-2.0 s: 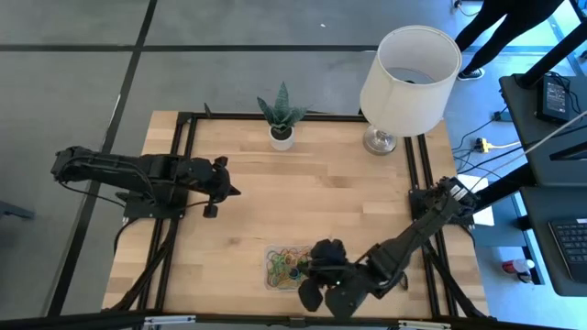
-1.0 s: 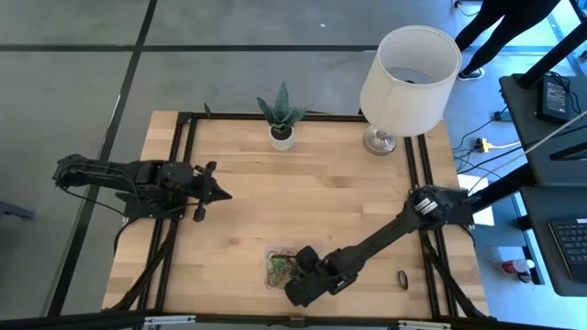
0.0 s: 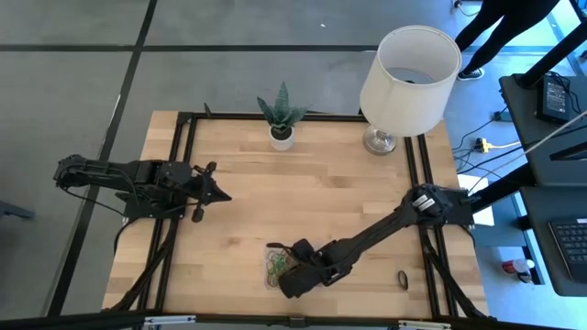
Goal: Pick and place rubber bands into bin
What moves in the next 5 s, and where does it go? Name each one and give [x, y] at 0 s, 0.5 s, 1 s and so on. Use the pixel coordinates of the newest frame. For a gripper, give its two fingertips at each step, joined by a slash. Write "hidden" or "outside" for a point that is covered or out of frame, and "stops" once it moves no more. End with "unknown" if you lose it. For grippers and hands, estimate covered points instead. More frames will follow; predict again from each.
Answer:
robot's left gripper: [232, 200]/[232, 200] [233, 198]/[233, 198] [226, 181]/[226, 181] [229, 185]/[229, 185] [230, 189]/[230, 189] stops
robot's right gripper: [294, 278]/[303, 273] [295, 273]/[299, 269] [302, 271]/[302, 271] [310, 267]/[310, 267] [332, 265]/[332, 265] [348, 264]/[348, 264] [364, 265]/[364, 265] [376, 280]/[376, 280] [397, 274]/[400, 273] [404, 278]/[409, 275] [403, 280]/[408, 277]

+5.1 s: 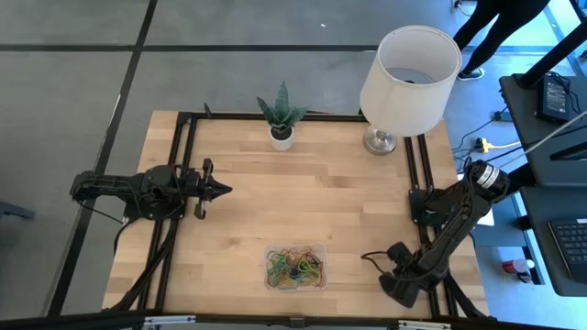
robot's right gripper: [404, 279]/[408, 276] [403, 275]/[405, 273] [377, 270]/[377, 270] [309, 254]/[309, 254] [271, 252]/[271, 252] [272, 262]/[276, 258] [269, 261]/[273, 254] [290, 245]/[290, 245] [319, 231]/[319, 231] [350, 215]/[350, 215] [363, 200]/[363, 200]

